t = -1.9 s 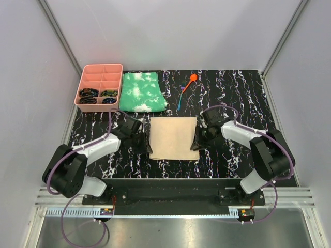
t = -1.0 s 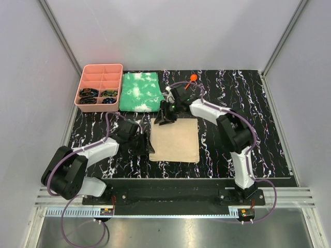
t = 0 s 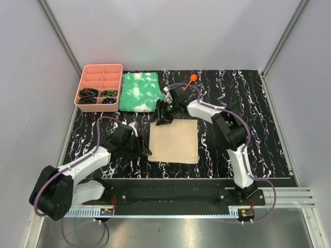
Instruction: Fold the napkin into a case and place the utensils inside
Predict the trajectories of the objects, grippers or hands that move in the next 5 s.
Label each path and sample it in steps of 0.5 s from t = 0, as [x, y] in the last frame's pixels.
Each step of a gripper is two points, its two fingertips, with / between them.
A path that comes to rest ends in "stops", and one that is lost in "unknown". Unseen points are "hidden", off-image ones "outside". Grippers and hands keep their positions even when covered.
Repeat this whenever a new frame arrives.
beige napkin: [173, 141] [173, 141] [174, 142] [175, 142] [175, 144] [174, 145] [174, 147] stops
left gripper: [152, 155]/[148, 154] [157, 148]/[154, 147] [157, 151]/[154, 150] [154, 158]/[151, 156] [152, 159]/[149, 157] [152, 160]/[149, 158] [152, 168]/[150, 165] [152, 169]/[151, 166] [153, 166]/[151, 163] [154, 168]/[153, 166] [154, 169]/[153, 166]
right gripper: [150, 122]/[156, 125] [171, 124]/[176, 127] [181, 126]/[186, 128] [187, 125]/[191, 127] [190, 134]/[198, 136] [193, 149]/[201, 152] [197, 163]/[203, 166] [199, 165]/[202, 167] [198, 161]/[201, 163] [175, 143]/[177, 144] [161, 134]/[164, 136]

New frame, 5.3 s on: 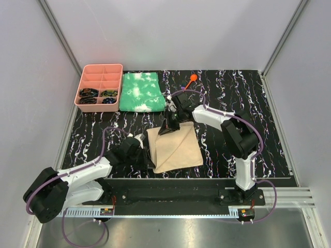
left gripper: [155, 168]/[154, 166] [154, 170]/[153, 167] [153, 171]/[152, 168] [158, 156]/[158, 154] [163, 141]/[164, 139] [158, 163]/[159, 161] [158, 165]/[159, 162] [155, 172]/[156, 169] [151, 145]/[157, 142] [150, 135]/[156, 133] [149, 131]/[155, 130]
right gripper: [158, 134]/[161, 135] [154, 134]/[157, 135] [151, 132]/[154, 133] [166, 124]/[170, 126] [181, 115]/[186, 118] [183, 124]/[187, 126] [185, 122]/[188, 125] [186, 121]/[188, 124] [185, 118]/[191, 123] [186, 137]/[192, 140] [187, 149]/[191, 151]

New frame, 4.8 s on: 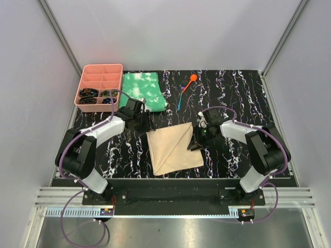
left gripper: [150, 131]/[155, 130] [148, 132]/[154, 130] [148, 134]/[152, 132] [148, 136]/[150, 134] [148, 136]/[151, 134] [147, 136]/[151, 134] [147, 135]/[149, 134] [146, 134]/[149, 133] [146, 134]/[149, 132] [142, 134]/[146, 130] [133, 132]/[138, 125]
right gripper: [187, 149]/[191, 151] [187, 149]/[191, 151] [187, 150]/[191, 151] [188, 150]/[191, 151] [173, 149]/[178, 151] [158, 154]/[164, 156] [154, 165]/[159, 166] [151, 167]/[155, 169] [150, 166]/[154, 168] [151, 167]/[156, 169] [149, 162]/[154, 164]

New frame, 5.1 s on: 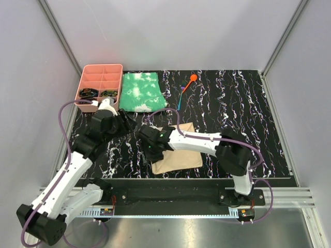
beige napkin: [175, 148] [175, 148] [174, 148] [175, 148] [176, 147] [178, 147] [178, 146] [177, 147] [136, 148] [135, 151] [142, 153]
left gripper: [131, 131]/[137, 124] [129, 136]/[133, 129] [128, 138]/[131, 131] [125, 135]/[130, 129] [127, 135]/[132, 129] [136, 141]/[142, 132] [143, 143]/[148, 135] [145, 137]/[148, 134] [115, 129]/[118, 125] [129, 130]/[132, 127] [152, 134]/[155, 132]
right gripper: [148, 161]/[154, 163] [145, 166]/[153, 165] [145, 169]/[154, 169] [151, 170]/[159, 170] [156, 168]/[162, 169] [159, 163]/[163, 164] [160, 160]/[163, 161] [160, 161]/[163, 162] [123, 164]/[127, 164] [134, 165]/[138, 167] [156, 167]/[160, 169]

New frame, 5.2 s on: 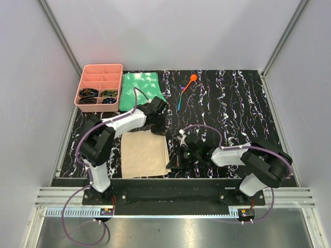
beige napkin: [145, 154] [150, 157] [151, 158] [151, 158] [151, 158] [151, 158] [153, 154] stops
left gripper: [162, 135]/[165, 134] [167, 121]/[172, 119] [170, 146]/[175, 144] [172, 161]/[176, 160] [172, 166]/[176, 164] [169, 162]/[173, 160] [172, 156]/[176, 154] [179, 163]/[183, 161] [183, 170]/[187, 168] stops
right gripper: [167, 167]/[170, 169] [172, 168]/[176, 170] [178, 151]/[182, 154] [177, 142]/[181, 145] [176, 138]/[179, 141] [175, 138]/[178, 140] [179, 133]/[182, 135] [183, 128]/[186, 132] [183, 128]/[186, 131] [182, 128]/[185, 131] [179, 129]/[183, 132]

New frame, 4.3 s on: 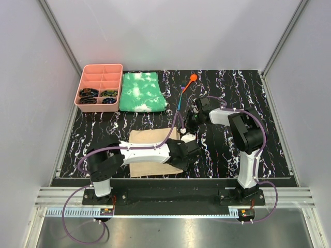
beige napkin: [155, 152] [155, 153] [156, 154] [157, 154] [157, 154] [157, 154] [157, 154] [159, 153] [164, 149] [166, 148] [167, 146]
left gripper: [184, 171]/[187, 169] [184, 172]/[188, 170] [185, 173]/[188, 171] [168, 156]/[173, 152] [138, 129]/[145, 124] [131, 131]/[138, 126] [130, 133]/[137, 130] [131, 132]/[136, 130] [136, 134]/[142, 131] [129, 133]/[135, 129] [120, 133]/[125, 127]
right gripper: [183, 128]/[186, 131] [180, 129]/[184, 132] [178, 130]/[181, 132] [178, 127]/[182, 129] [176, 124]/[182, 127] [174, 128]/[180, 131] [176, 130]/[179, 131] [178, 130]/[181, 131] [181, 126]/[184, 127] [165, 136]/[170, 136] [146, 148]/[153, 147]

